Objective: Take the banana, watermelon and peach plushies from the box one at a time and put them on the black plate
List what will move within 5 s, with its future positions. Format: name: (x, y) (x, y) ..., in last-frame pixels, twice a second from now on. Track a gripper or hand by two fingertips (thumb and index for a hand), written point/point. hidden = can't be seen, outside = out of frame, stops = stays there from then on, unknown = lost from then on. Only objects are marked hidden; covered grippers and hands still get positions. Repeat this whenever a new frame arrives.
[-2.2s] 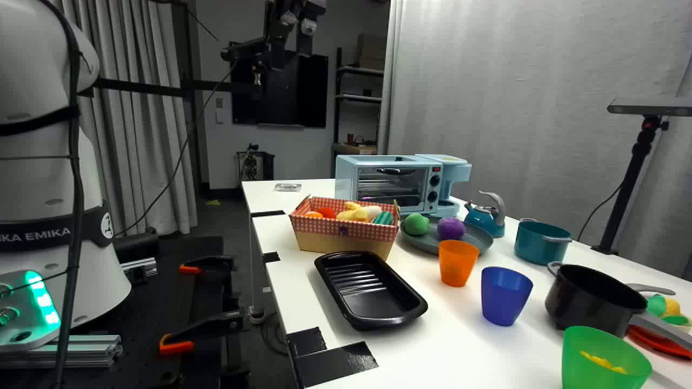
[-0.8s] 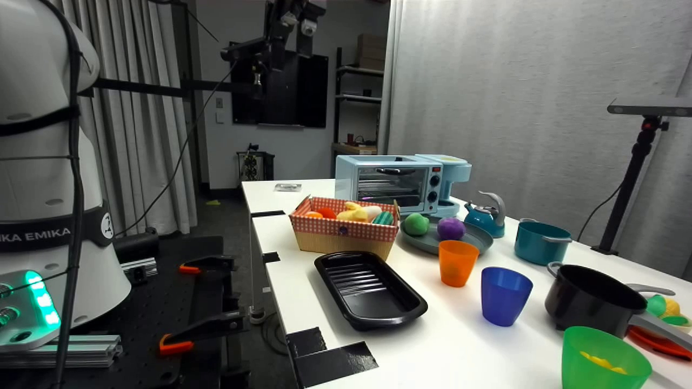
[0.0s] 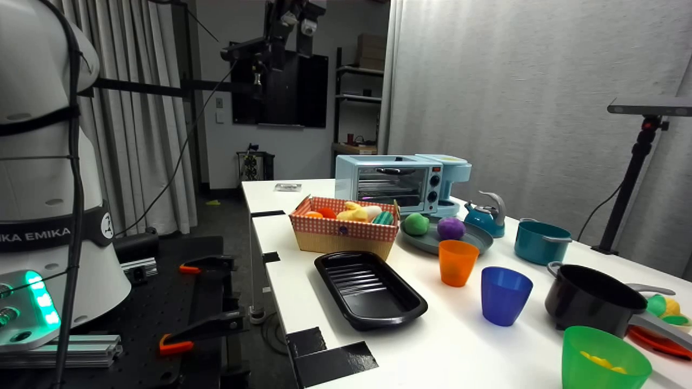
human hand: outside outside outside outside outside outside outside (98, 129)/(109, 130) (103, 144)/(119, 143) (103, 157)/(121, 155) (104, 164)/(123, 162)
gripper: (304, 54)/(279, 68) (304, 54)/(279, 68) (305, 57)/(280, 70) (322, 77)/(292, 86) (344, 96)/(311, 102) (356, 110)/(322, 114) (360, 128)/(326, 129) (363, 143)/(330, 142) (366, 153)/(334, 151) (368, 170)/(339, 165) (363, 184)/(338, 177)

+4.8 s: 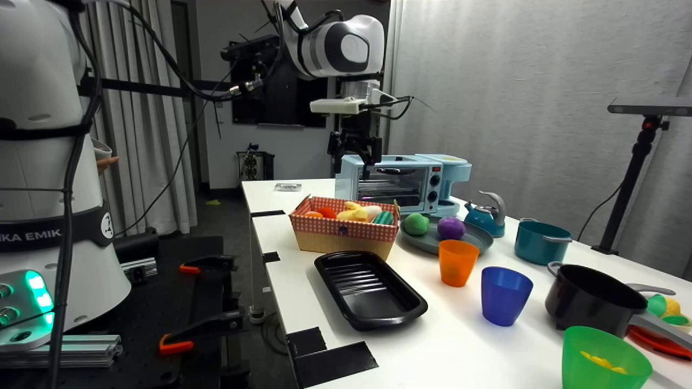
yellow banana plushie: (358, 214) (358, 214) (358, 214) (358, 214) (358, 214) (358, 215) (358, 217) (361, 214) (368, 192) (380, 178) (378, 188)
human hand: (102, 161)/(119, 159) (107, 168)/(128, 166) (108, 177)/(130, 175) (110, 185)/(132, 182) (112, 191)/(137, 188) (110, 194)/(132, 192) (107, 183)/(124, 180) (97, 152)/(103, 158) outside outside outside
gripper: (365, 179)/(339, 173) (363, 188)/(340, 181) (366, 196)/(344, 188) (364, 207)/(344, 198) (368, 215)/(347, 205) (372, 221)/(353, 211) (367, 223)/(358, 218) (367, 213)/(365, 212) (375, 187)/(373, 187) (388, 170)/(386, 169) (385, 182)/(382, 181)

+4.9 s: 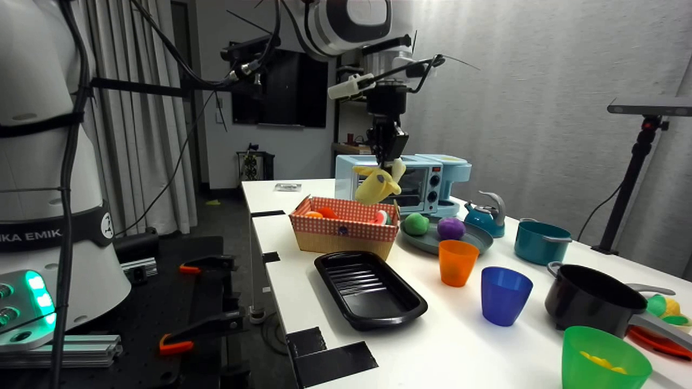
yellow banana plushie: (379, 184) (376, 199) (381, 201) (376, 224) (371, 247) (368, 265) stops
human hand: outside outside outside outside outside outside outside (103, 156)/(120, 153) (104, 160)/(122, 157) (105, 169)/(124, 166) (106, 179)/(126, 177)
gripper: (386, 178)/(384, 177) (383, 193)/(381, 192) (388, 196)/(386, 195) (394, 198)/(382, 191) (397, 195)/(380, 185) (396, 191)/(378, 181) (394, 178)/(372, 171) (395, 171)/(367, 167) (393, 175)/(363, 171) (389, 184)/(359, 179) (387, 196)/(357, 190)

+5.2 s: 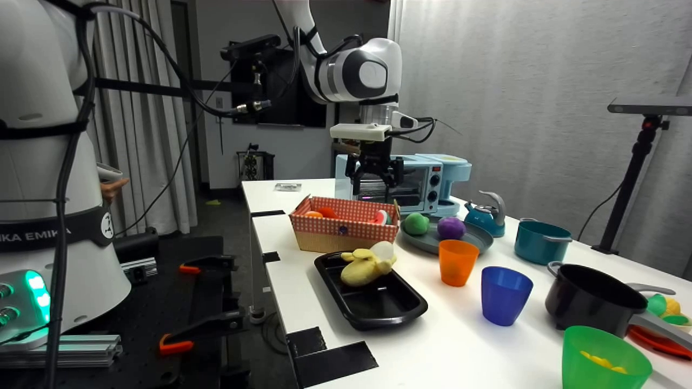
watermelon slice plushie: (377, 221) (377, 221) (377, 221) (377, 221) (378, 221) (380, 223) (380, 222) (378, 213) (377, 191) (382, 182) (387, 189)
human hand: (107, 183)/(128, 180) (110, 193)/(132, 189) (110, 199)/(131, 196) (110, 203)/(128, 200) (109, 206)/(124, 203) (108, 203)/(120, 199) outside outside outside outside outside
gripper: (387, 201)/(358, 195) (389, 212)/(360, 205) (390, 224)/(362, 215) (388, 232)/(361, 222) (386, 235)/(362, 226) (383, 235)/(374, 231) (379, 234)/(378, 233) (377, 214)/(375, 213) (377, 185)/(376, 185) (383, 178)/(382, 178) (387, 187)/(385, 187)

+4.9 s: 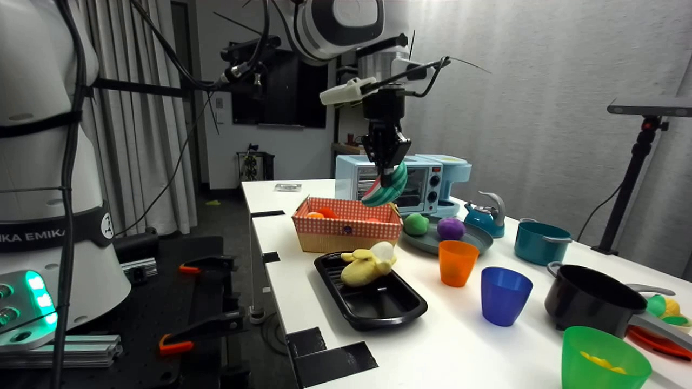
watermelon slice plushie: (386, 187) (388, 196) (379, 209) (372, 216) (375, 220) (378, 244) (381, 271) (384, 297) stops
gripper: (386, 185)/(384, 184) (386, 195)/(384, 194) (377, 209)/(375, 208) (370, 216)/(369, 215) (371, 221)/(369, 220) (380, 227)/(368, 216) (389, 224)/(370, 208) (397, 209)/(375, 195) (394, 186)/(368, 179) (387, 170)/(359, 167) (379, 167)/(350, 166)

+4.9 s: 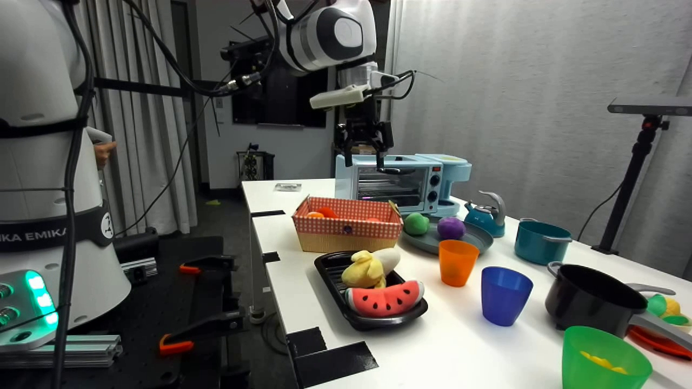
red checkered box: (348, 228) (348, 228) (348, 228) (348, 228) (348, 228) (354, 229) (362, 230) (366, 230) (369, 230) (371, 231) (374, 232)
red fruit plushie: (325, 216) (325, 216) (325, 216) (325, 216) (325, 216) (331, 216) (337, 217) (340, 218) (343, 218) stops
orange fruit plushie: (316, 220) (316, 220) (316, 220) (316, 220) (316, 220) (322, 221) (328, 221) (331, 222) (334, 222) stops
peach plushie: (373, 226) (373, 226) (373, 226) (373, 226) (373, 226) (377, 226) (382, 227) (385, 228) (387, 228) stops
human hand: (101, 146)/(116, 144) (101, 155)/(121, 156) (103, 165)/(126, 167) (107, 174)/(132, 177) (114, 182)/(140, 185) (119, 189)/(144, 191) (121, 194)/(146, 196) (119, 198)/(145, 200) (117, 202)/(143, 204) (114, 204)/(136, 204) (110, 205)/(127, 203)
gripper: (380, 167)/(351, 166) (375, 174)/(346, 173) (374, 187)/(346, 184) (373, 200)/(345, 195) (378, 209)/(351, 203) (385, 214)/(358, 208) (387, 222)/(360, 215) (390, 225)/(364, 217) (393, 228)/(367, 220) (394, 232)/(367, 224) (397, 234)/(370, 226)

